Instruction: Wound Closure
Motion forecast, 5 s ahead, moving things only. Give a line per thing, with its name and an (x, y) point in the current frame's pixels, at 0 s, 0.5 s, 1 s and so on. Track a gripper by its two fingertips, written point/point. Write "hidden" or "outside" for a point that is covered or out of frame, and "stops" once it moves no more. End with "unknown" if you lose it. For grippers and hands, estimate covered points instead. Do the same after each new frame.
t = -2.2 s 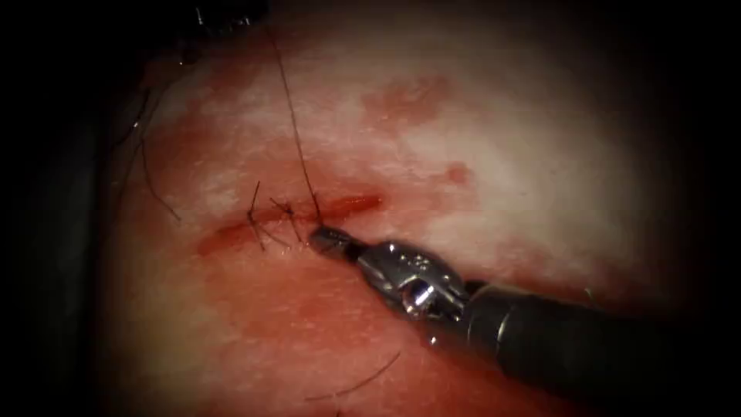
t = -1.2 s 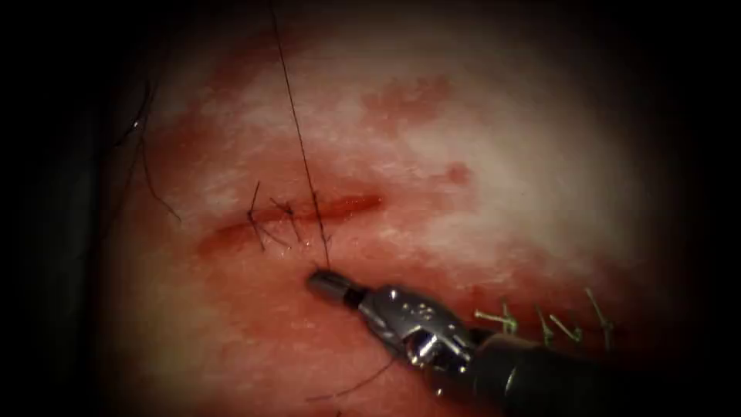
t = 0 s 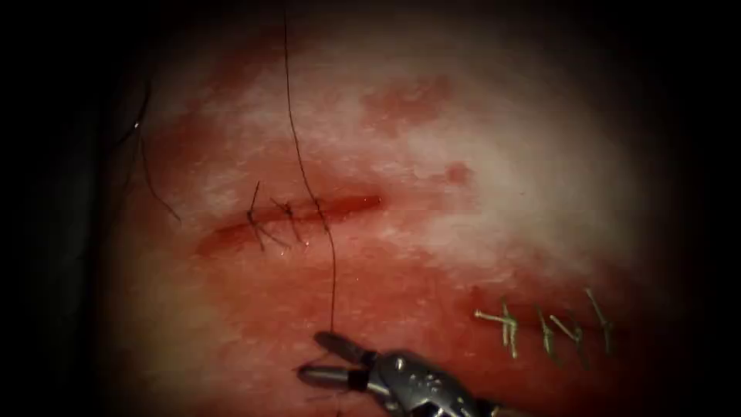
black suture thread: (299, 151) (313, 139) (310, 174) (315, 191) (324, 203) stops
left gripper: outside (251, 24)/(254, 31) (266, 147)/(270, 156) (311, 198)/(315, 206) (345, 215)/(348, 226) (354, 203)/(356, 213) (359, 199)/(362, 210) (354, 209)/(357, 219) (364, 207)/(366, 217) (367, 197)/(370, 207) (359, 181)/(363, 191)
right gripper: (316, 337)/(298, 373) (346, 279)/(326, 337) (377, 166)/(368, 218) (364, 162)/(362, 170) (323, 140)/(323, 149) (322, 122)/(325, 132) (338, 123)/(342, 133) (381, 111)/(386, 120) (347, 122)/(351, 131) (320, 135)/(324, 144) (316, 162)/(321, 171)

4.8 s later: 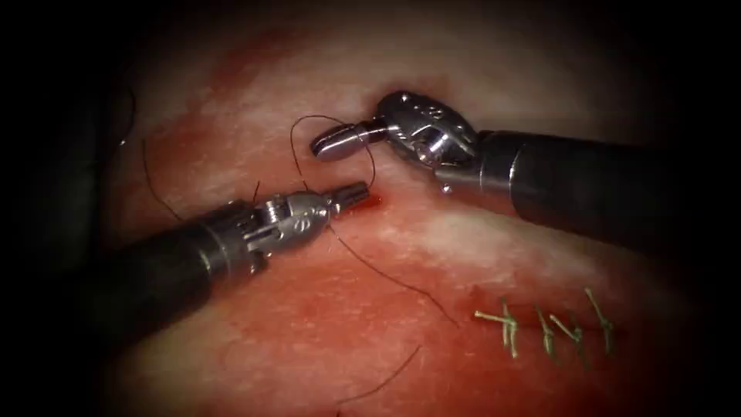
black suture thread: (321, 205) (321, 211) (324, 213) (326, 221) (328, 228) (330, 232) (330, 233) (323, 225) (314, 241) (307, 275) (303, 301)
left gripper: (365, 184)/(368, 195) (351, 177)/(354, 186) (358, 177)/(360, 188) (352, 192)/(354, 203) (357, 210)/(360, 219) (358, 212)/(360, 222) (356, 212)/(359, 222) (346, 230)/(349, 240) (329, 279)/(332, 289) (311, 341)/(315, 351) (301, 379)/(304, 388)
right gripper: (311, 145)/(316, 154) (322, 189)/(328, 197) (339, 206)/(360, 222) (355, 252)/(372, 267) (367, 257)/(384, 276) (374, 265)/(388, 287) (378, 276)/(386, 289) (365, 240)/(373, 245) (343, 197)/(351, 202) (321, 169)/(328, 175) (311, 146)/(316, 152)

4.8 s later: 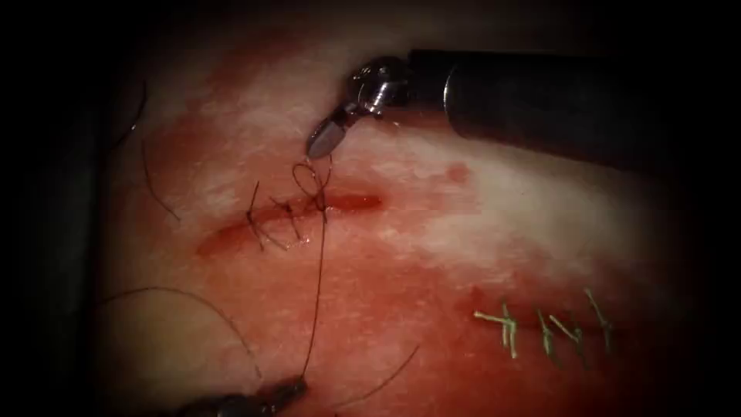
black suture thread: (303, 295) (301, 310) (302, 313) (307, 313) (325, 313) (313, 284) (307, 220) (316, 209) (325, 198) (327, 193) (324, 189)
left gripper: (301, 379)/(304, 388) outside outside outside outside (261, 337)/(266, 350) (274, 206)/(280, 220) (297, 183)/(302, 196) (320, 160)/(323, 171) (335, 166)/(339, 176) (343, 183)/(346, 193)
right gripper: (308, 153)/(314, 159) (315, 136)/(321, 142) (316, 128)/(322, 133) (313, 132)/(319, 137) (313, 138)/(318, 145) (367, 110)/(387, 168) (354, 141)/(354, 151) (335, 146)/(335, 155) (316, 151)/(315, 160) (306, 142)/(303, 153) (310, 129)/(297, 140)

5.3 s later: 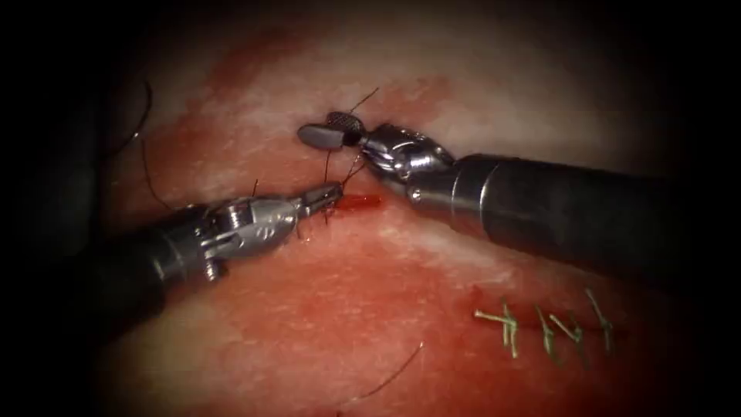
black suture thread: (324, 185) (318, 180) (316, 180) (310, 177) (295, 156) (286, 132) (279, 123) (274, 118) (270, 114) (266, 114) (289, 122)
left gripper: (339, 185)/(343, 195) (321, 166)/(324, 177) (324, 166)/(326, 177) (300, 160)/(303, 170) (288, 119)/(291, 129) (281, 71)/(283, 81) (263, 44)/(265, 54) (243, 23)/(245, 32) (223, 8)/(225, 16) (211, 3)/(213, 11) (226, 6)/(228, 14)
right gripper: (328, 117)/(299, 133) (336, 129)/(306, 141) (313, 138)/(299, 142) (317, 139)/(313, 145) (303, 169)/(300, 176) (317, 214)/(313, 223) (320, 242)/(319, 252) (321, 265)/(322, 275) (321, 281)/(322, 291) (321, 286)/(322, 297) (314, 262)/(317, 324)

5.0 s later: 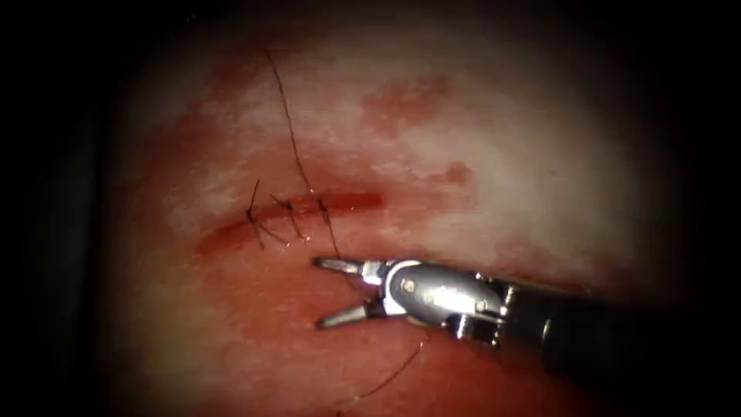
black suture thread: (289, 122) (317, 133) (313, 133) (309, 133) (306, 127) (307, 98) (311, 37) (313, 32) (331, 39) (336, 45) (336, 51)
left gripper: (226, 6)/(228, 14) (242, 0)/(244, 7) (247, 0)/(249, 5) (248, 0)/(250, 4) (247, 0)/(249, 3) outside (264, 0)/(269, 8) (329, 2)/(335, 13) outside outside outside
right gripper: (314, 262)/(317, 324) (354, 174)/(342, 228) (317, 150)/(303, 198) (290, 146)/(275, 190) (273, 158)/(259, 196) (266, 177)/(261, 192) (275, 166)/(267, 203) (359, 176)/(353, 222) (389, 186)/(382, 233) (385, 190)/(373, 239) (378, 194)/(359, 243)

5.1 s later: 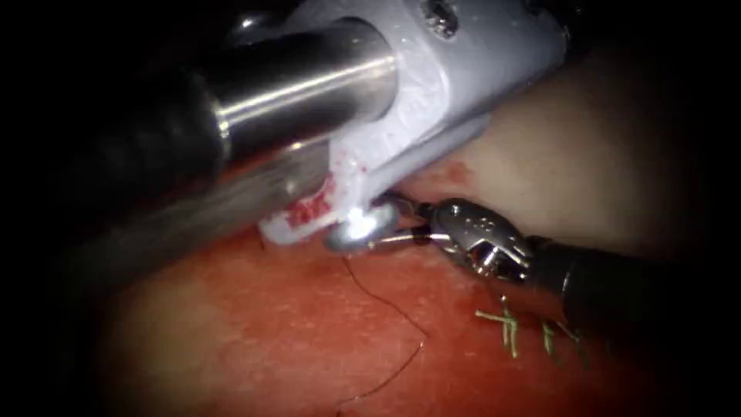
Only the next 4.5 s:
left gripper: outside outside (390, 5)/(412, 78) (350, 35)/(374, 111) (273, 122)/(298, 199) (331, 232)/(341, 305) (385, 274)/(386, 338) (412, 300)/(413, 326) (401, 291)/(402, 301) (372, 275)/(373, 287)
right gripper: (376, 195)/(357, 244) (370, 199)/(355, 247) (364, 203)/(353, 250) (358, 205)/(350, 252) (360, 205)/(352, 252) (402, 194)/(396, 245) (431, 182)/(421, 234) (435, 180)/(424, 232) (419, 177)/(410, 231) (361, 183)/(362, 237)

